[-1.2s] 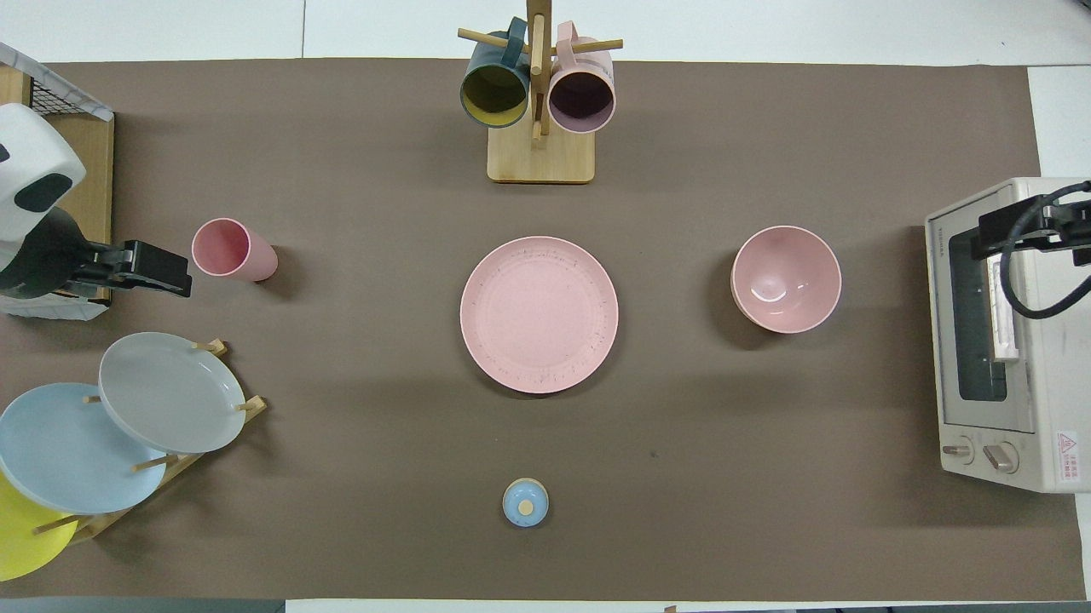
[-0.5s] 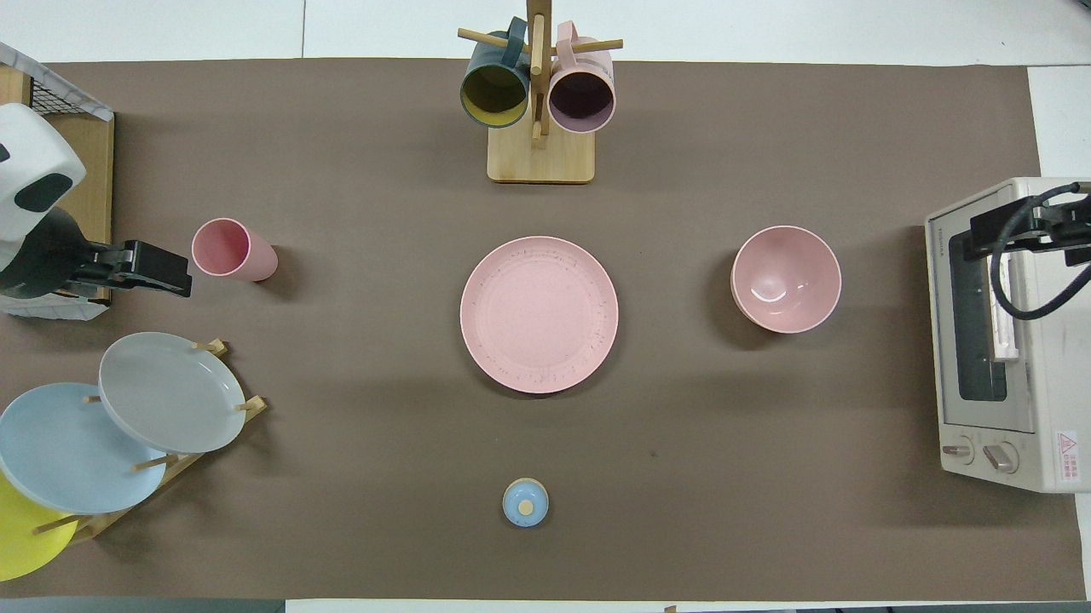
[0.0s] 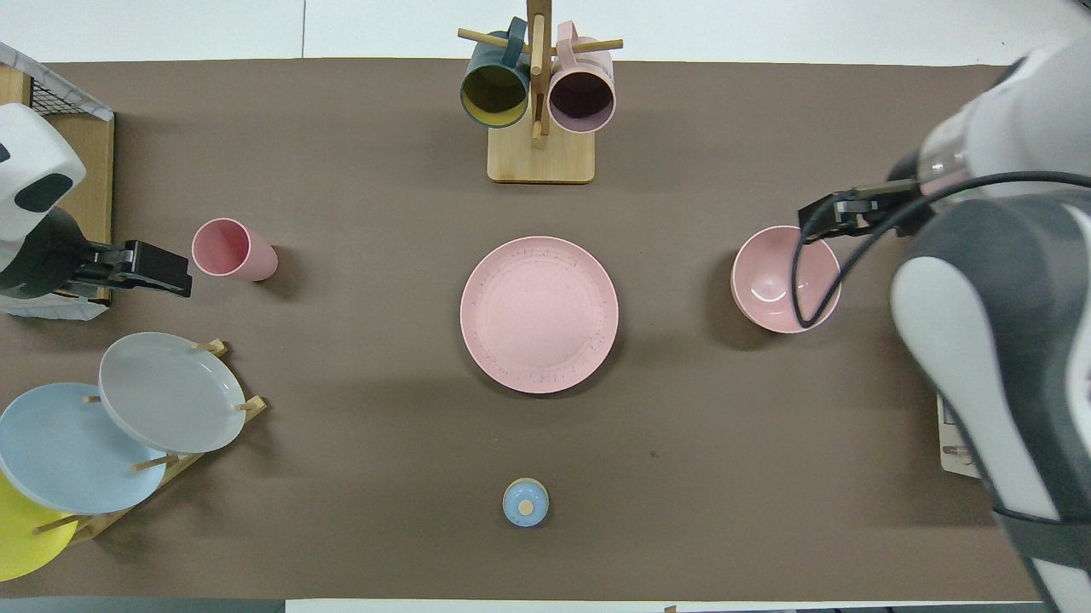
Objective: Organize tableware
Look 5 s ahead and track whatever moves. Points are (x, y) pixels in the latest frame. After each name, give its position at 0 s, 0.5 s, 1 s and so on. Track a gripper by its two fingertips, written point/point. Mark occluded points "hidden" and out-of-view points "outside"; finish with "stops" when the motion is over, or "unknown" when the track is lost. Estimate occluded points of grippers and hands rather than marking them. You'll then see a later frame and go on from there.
pink bowl: (786, 279) (786, 279) (786, 279) (786, 279) hidden (592, 283) (533, 308) (540, 314) hidden (544, 317) (544, 317)
pink cup: (234, 250) (234, 250) (234, 250) (234, 250) (234, 250) (234, 250) (234, 250) (234, 250) (234, 250) (231, 242) (239, 222)
robot's left gripper: (178, 284)/(89, 285) (179, 284)/(90, 285) (180, 284)/(90, 285) (183, 275)/(95, 276) (211, 252)/(130, 254) (251, 224)/(181, 227) (267, 222)/(201, 228) (282, 235)/(218, 245) (276, 246)/(242, 251) (256, 240)/(252, 241) (263, 210)/(259, 211)
robot's right gripper: (900, 226)/(815, 234) (775, 239)/(707, 246) (764, 279)/(702, 284) (743, 294)/(718, 296) (699, 275)/(696, 276) (498, 298)/(495, 298) (485, 309)/(482, 310) (497, 318)/(493, 318) (529, 302)/(494, 301) (738, 226)/(653, 224) (907, 218)/(815, 216)

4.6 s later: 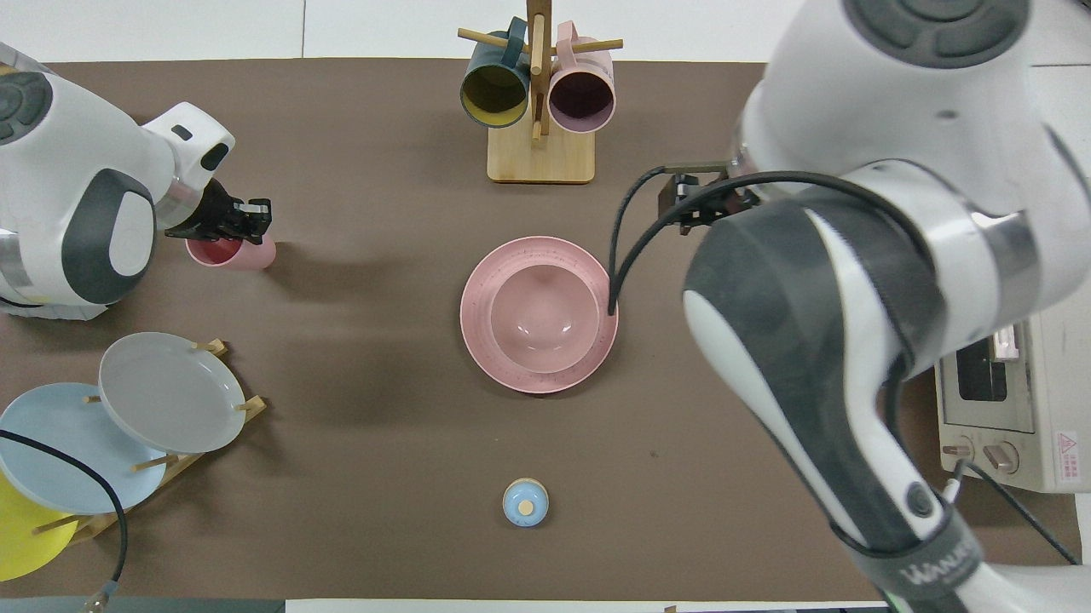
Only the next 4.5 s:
pink cup: (230, 240) (248, 221) (414, 254) hidden hidden hidden hidden hidden (545, 312) (545, 312)
robot's left gripper: (252, 235)/(249, 235) (283, 209)/(278, 210) (463, 245)/(458, 246) (558, 279)/(554, 280) (560, 291)/(557, 292) (562, 295)/(559, 297) (573, 293)/(548, 302) (546, 258)/(479, 283) (275, 206)/(192, 224) (199, 268)/(113, 274)
robot's right gripper: (775, 225)/(685, 223) (922, 219)/(829, 216) (978, 266)/(886, 264) (1014, 278)/(923, 280) (1024, 271)/(933, 271) (1025, 270)/(934, 269) (1032, 273)/(940, 272) (1031, 274)/(939, 273) (1028, 274)/(937, 273) (1040, 277)/(948, 275)

